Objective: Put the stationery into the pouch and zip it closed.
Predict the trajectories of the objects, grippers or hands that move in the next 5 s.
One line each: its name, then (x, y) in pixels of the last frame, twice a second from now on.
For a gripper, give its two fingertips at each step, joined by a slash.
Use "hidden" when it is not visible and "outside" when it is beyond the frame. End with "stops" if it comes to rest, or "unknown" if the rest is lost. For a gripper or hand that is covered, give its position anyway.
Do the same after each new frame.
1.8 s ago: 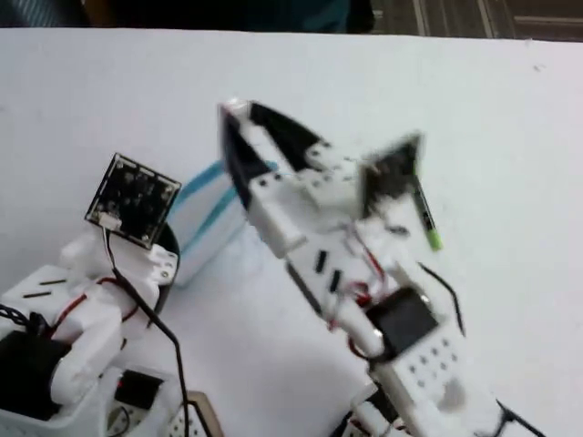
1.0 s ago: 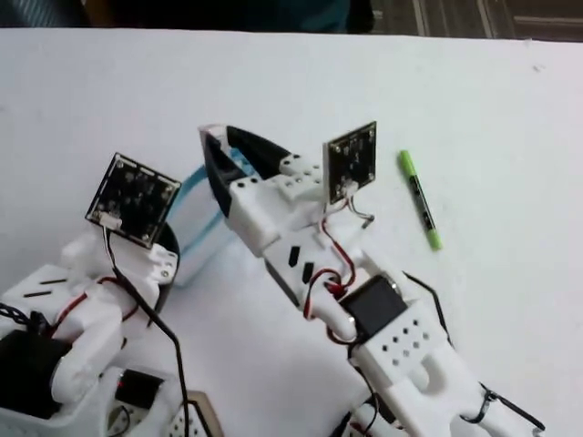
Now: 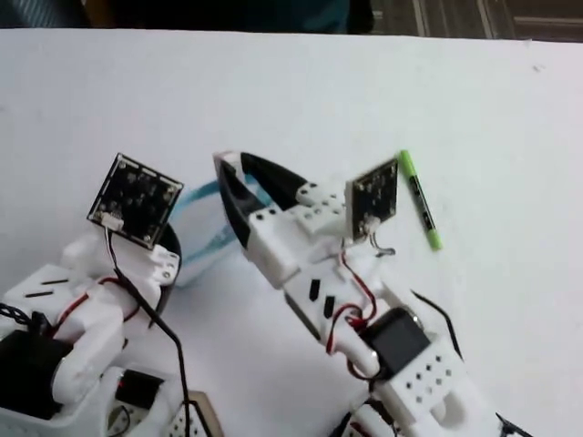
pink eraser: (229, 163) (220, 195) (210, 228) hidden hidden hidden hidden hidden hidden hidden hidden
green and black pen: (420, 200) (420, 200) (420, 200) (420, 200) (420, 200) (420, 200) (420, 200) (415, 197) (420, 200) (376, 248) (325, 150)
mesh pouch with blue zipper: (210, 227) (216, 231) (221, 235) (218, 229) (215, 224) (212, 219) stops
right gripper: (220, 159)/(240, 154) (220, 195)/(235, 185) (220, 230)/(230, 217) (285, 217)/(303, 207) (349, 203)/(376, 197) (402, 191)/(434, 188) (405, 187)/(431, 184) (409, 179)/(420, 178) (414, 183)/(424, 182) (370, 225)/(381, 223) (316, 138)/(338, 138)

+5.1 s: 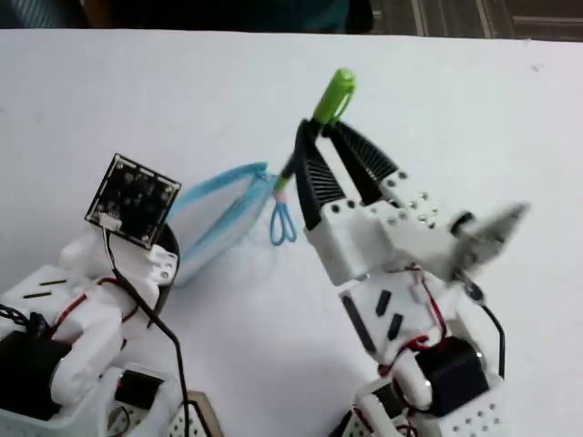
green and black pen: (314, 130) (253, 148) hidden hidden (215, 223) (207, 215) (206, 214) (206, 214) (206, 214) (206, 214) (209, 210)
mesh pouch with blue zipper: (212, 219) (212, 219) (212, 219) (212, 219) (211, 218) (202, 213) stops
right gripper: (305, 120)/(330, 121) (244, 136)/(266, 135) (211, 155)/(240, 141) (229, 164)/(270, 141) (338, 152)/(381, 147) (292, 217)/(326, 203) (254, 236)/(290, 217) (262, 210)/(300, 195) (265, 202)/(291, 187) (275, 204)/(289, 194) (274, 204)/(284, 197)

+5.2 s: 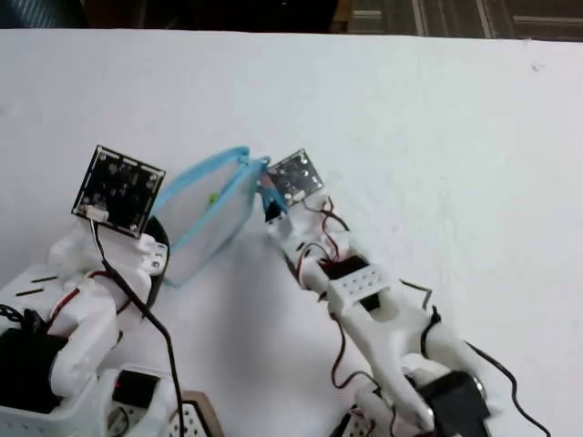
green and black pen: (210, 208) hidden hidden hidden hidden (279, 203) (256, 206) hidden hidden hidden hidden
mesh pouch with blue zipper: (200, 212) (200, 212) (200, 207) (198, 190) (213, 186) (246, 195) (223, 198) (198, 211) (182, 218) stops
left gripper: (143, 207)/(150, 212) (143, 207)/(150, 212) (143, 202)/(150, 208) (144, 184)/(152, 189) (142, 181)/(162, 190) (111, 178)/(184, 199) (48, 204)/(129, 203) (56, 259)/(118, 255) (61, 277)/(121, 263) (61, 242)/(136, 213) (50, 208)/(115, 199)
right gripper: (272, 202)/(281, 195) (285, 164)/(292, 161) (288, 112)/(296, 108) (303, 40)/(314, 34) (307, 20)/(321, 13) (276, 15)/(293, 7) (190, 15)/(208, 7) (145, 29)/(159, 22) (116, 39)/(128, 31) (113, 40)/(124, 33) (121, 37)/(133, 29)

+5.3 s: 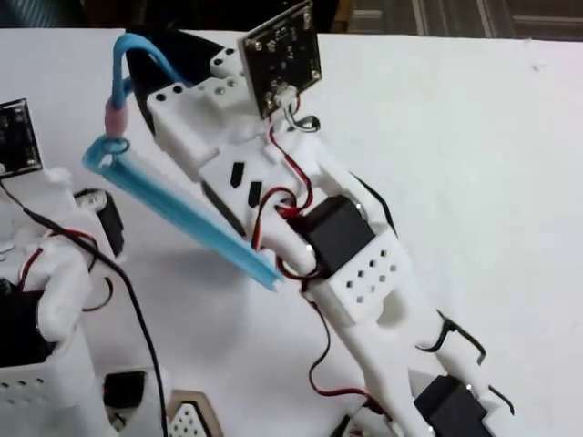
green and black pen: hidden hidden hidden (170, 195) (171, 182) hidden hidden hidden hidden hidden hidden
mesh pouch with blue zipper: (182, 214) (183, 213) (183, 215) (180, 222) (174, 228) (175, 232) (161, 231) (145, 225) (144, 208) (143, 191) (150, 199)
left gripper: (44, 188)/(102, 191) (59, 187)/(148, 193) (93, 172)/(146, 165) (123, 170)/(134, 167) (135, 195)/(149, 197) (130, 233)/(145, 235) (117, 235)/(133, 237) (107, 224)/(124, 225) (112, 196)/(126, 197) (116, 168)/(129, 168) (127, 177)/(141, 179)
right gripper: (126, 35)/(138, 26) (130, 32)/(143, 24) (129, 33)/(141, 25) (171, 13)/(184, 10) (243, 0)/(257, 0) (281, 0)/(293, 0) (294, 1)/(307, 0) (298, 16)/(314, 10) (281, 82)/(315, 62) (263, 148)/(316, 114) (339, 221)/(400, 202)

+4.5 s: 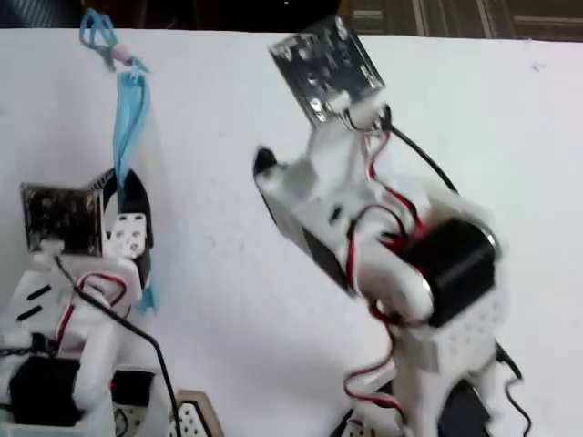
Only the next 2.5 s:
mesh pouch with blue zipper: (143, 191) (150, 199) (173, 208) (192, 225) (165, 237) (159, 259)
left gripper: (116, 168)/(129, 168) (127, 177)/(141, 179) (167, 199)/(183, 204) (177, 224)/(205, 233) (154, 242)/(178, 245) (148, 263)/(171, 267)
right gripper: (263, 148)/(316, 114) (339, 221)/(400, 202) (369, 232)/(381, 228) (357, 253)/(369, 248) (351, 281)/(365, 273) (351, 288)/(364, 280)

